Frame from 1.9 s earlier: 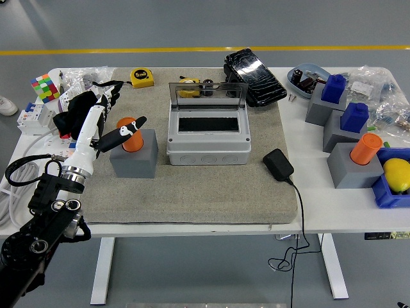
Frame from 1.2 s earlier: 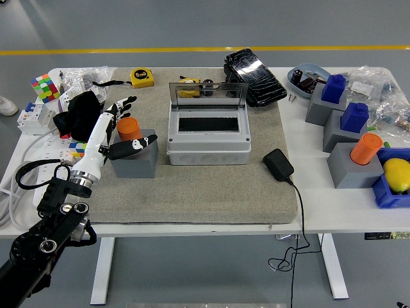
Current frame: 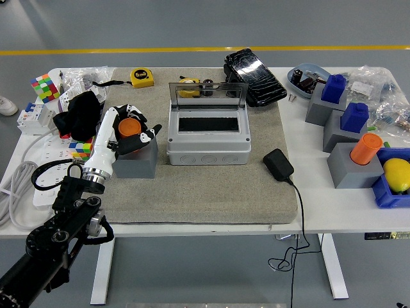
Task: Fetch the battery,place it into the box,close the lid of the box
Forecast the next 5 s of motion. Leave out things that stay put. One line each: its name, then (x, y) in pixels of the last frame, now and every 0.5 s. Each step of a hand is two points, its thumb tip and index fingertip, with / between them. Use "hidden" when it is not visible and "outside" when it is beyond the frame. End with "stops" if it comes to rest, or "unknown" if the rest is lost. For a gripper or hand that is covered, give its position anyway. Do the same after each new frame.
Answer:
orange cylindrical battery: (131, 135) (133, 131) (169, 109) (207, 111) (213, 118) (208, 119) (208, 126) (218, 127) stops
transparent box lid: (208, 96) (208, 96) (208, 96) (208, 96) (208, 96) (208, 96) (208, 96) (208, 96) (208, 96) (208, 98) (208, 104)
left robot hand: (160, 126)/(146, 121) (158, 114)/(145, 115) (198, 111)/(186, 101) (234, 118)/(227, 104) (233, 120)/(236, 107) (227, 126)/(232, 105) (232, 138)/(238, 105) (244, 135)/(246, 95) (242, 117)/(232, 68) (240, 123)/(228, 78) (246, 134)/(235, 100)
human hand on the left: outside outside outside outside outside outside outside (17, 67)/(20, 75) (41, 42)/(42, 48) (51, 37)/(53, 42) (46, 41)/(48, 47)
human hand on the right: outside outside outside outside outside outside outside (113, 12)/(117, 16) (163, 67)/(173, 71) (176, 86)/(187, 93) (179, 94)/(189, 99)

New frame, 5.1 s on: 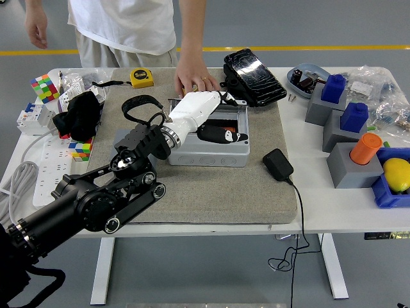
transparent box lid: (208, 106) (209, 120) stops
left robot hand: (247, 137)/(236, 105) (234, 147)/(223, 117) (202, 108)/(188, 83) (140, 90)/(132, 80) (105, 83)/(101, 77) (97, 79)/(91, 74) (99, 82)/(94, 76) (99, 80)/(95, 76) (96, 79)/(92, 76) (92, 74)/(88, 71) (94, 72)/(90, 69)
human hand on the left: (45, 42)/(46, 48) (53, 37)/(54, 44) (32, 21)/(35, 26) outside outside outside outside outside outside outside outside
human hand on the right: (179, 95)/(189, 100) (179, 95)/(190, 103) (115, 53)/(127, 56) outside outside outside outside outside outside outside outside

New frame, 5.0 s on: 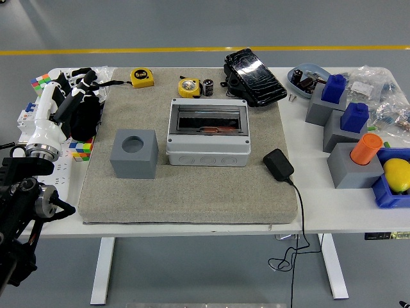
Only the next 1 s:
left robot hand: (94, 72)/(90, 69) (98, 76)/(95, 73) (105, 79)/(102, 77)

